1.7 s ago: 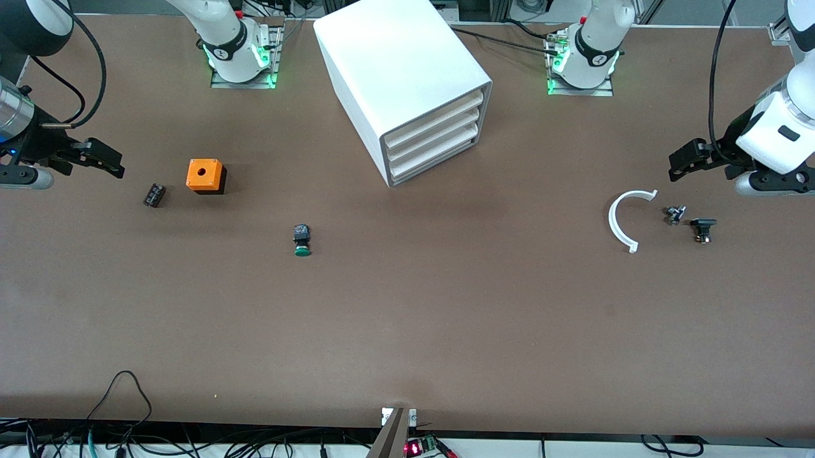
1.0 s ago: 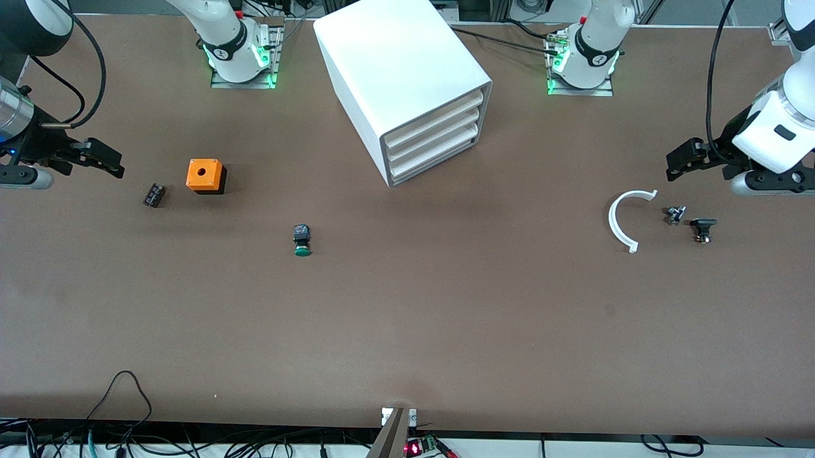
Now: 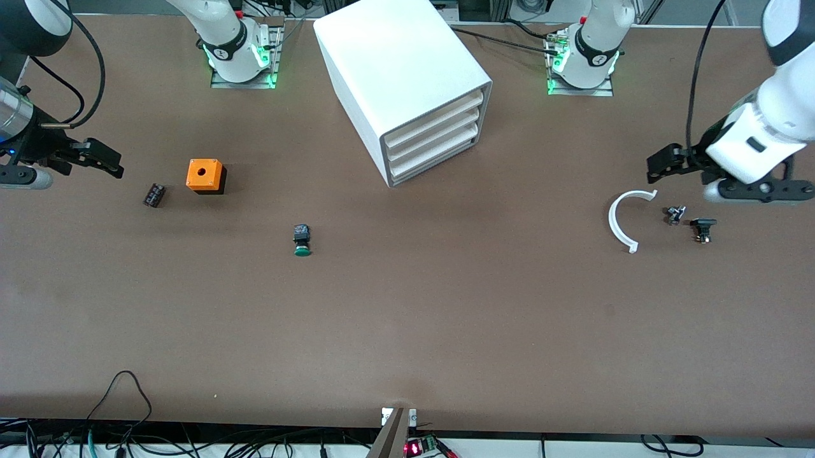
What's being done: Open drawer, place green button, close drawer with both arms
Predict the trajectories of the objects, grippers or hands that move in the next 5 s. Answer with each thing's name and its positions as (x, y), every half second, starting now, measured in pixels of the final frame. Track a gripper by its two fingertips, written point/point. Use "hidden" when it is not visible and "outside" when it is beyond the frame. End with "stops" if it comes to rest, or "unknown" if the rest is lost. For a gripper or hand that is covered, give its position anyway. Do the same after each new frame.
white drawer: (432, 156) (432, 156) (432, 156) (432, 156) (432, 156) (437, 158) (448, 169) stops
robot's left gripper: (649, 179)/(699, 180) (575, 186)/(615, 192) (505, 166)/(529, 172) (461, 142)/(475, 150) (437, 132)/(451, 140) (444, 144)/(449, 146) (474, 182)/(477, 183) (485, 203)/(497, 209) (563, 234)/(582, 245) (647, 194)/(678, 214) (679, 176)/(726, 184)
robot's right gripper: (71, 171)/(119, 174) (71, 171)/(119, 174) (73, 172)/(120, 175) (101, 183)/(145, 185) (163, 216)/(204, 214) (227, 232)/(265, 229) (265, 235)/(300, 230) (277, 233)/(310, 226) (282, 236)/(314, 230) (288, 236)/(311, 233) (293, 239)/(308, 237)

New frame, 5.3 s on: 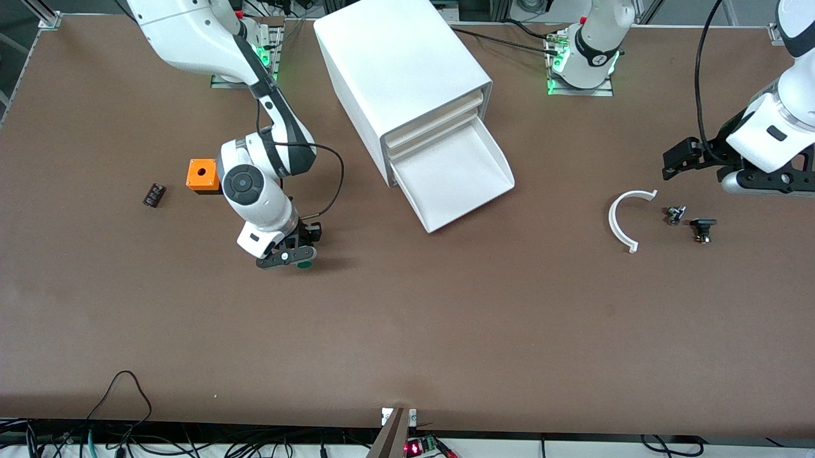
green push button: (303, 252) (306, 261) (367, 230) (421, 195) (440, 181) (444, 182) (445, 186) (446, 187) (446, 187) (446, 187) (441, 180)
robot's left gripper: (666, 175)/(717, 177) (669, 176)/(719, 177) (677, 183)/(728, 184) (677, 189)/(727, 189) (676, 191)/(725, 191) (675, 192)/(725, 192) (675, 192)/(725, 192) (661, 193)/(711, 195) (578, 229)/(620, 226) (513, 240)/(547, 230) (490, 236)/(520, 226)
robot's right gripper: (294, 248)/(309, 245) (292, 260)/(306, 250) (355, 239)/(362, 224) (410, 208)/(409, 193) (436, 191)/(431, 177) (436, 190)/(431, 177) (442, 195)/(436, 169) (440, 201)/(440, 167) (337, 249)/(373, 220) (258, 254)/(303, 247) (163, 237)/(210, 244)

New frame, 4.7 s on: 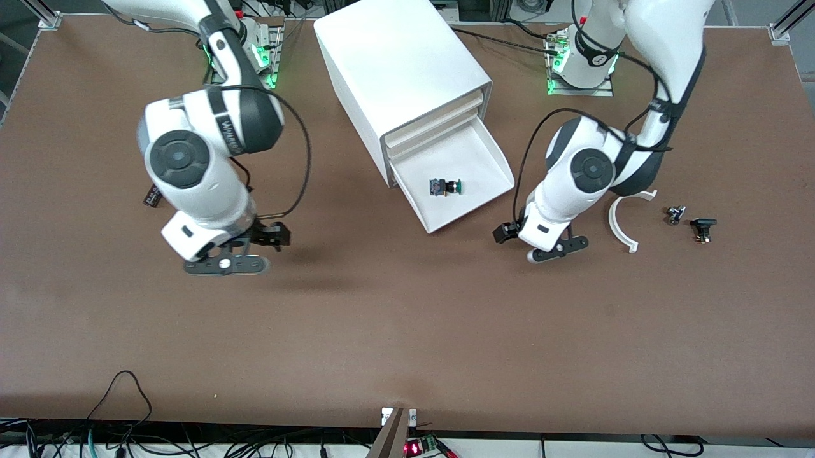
green push button: (446, 187) (439, 176) (431, 165) (420, 148) hidden hidden hidden hidden hidden hidden hidden
white drawer: (451, 174) (446, 168) (441, 162) (433, 156) stops
robot's left gripper: (500, 240)/(532, 230) (485, 228)/(515, 220) (459, 204)/(490, 199) (437, 173)/(468, 172) (434, 159)/(465, 160) (444, 171)/(476, 170) (550, 245)/(581, 231) (645, 209)/(688, 196) (657, 181)/(704, 169) (664, 176)/(714, 170) (669, 171)/(722, 173)
robot's right gripper: (229, 247)/(274, 247) (131, 234)/(177, 245) (84, 207)/(132, 220) (62, 176)/(113, 184) (70, 165)/(117, 170) stops

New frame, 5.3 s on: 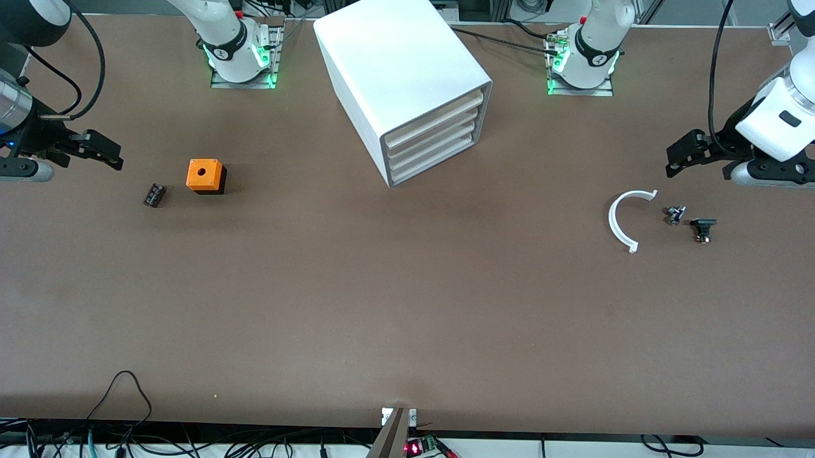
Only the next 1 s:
robot's left gripper: (670, 173)/(722, 175) (671, 174)/(724, 177) (702, 179)/(755, 182)

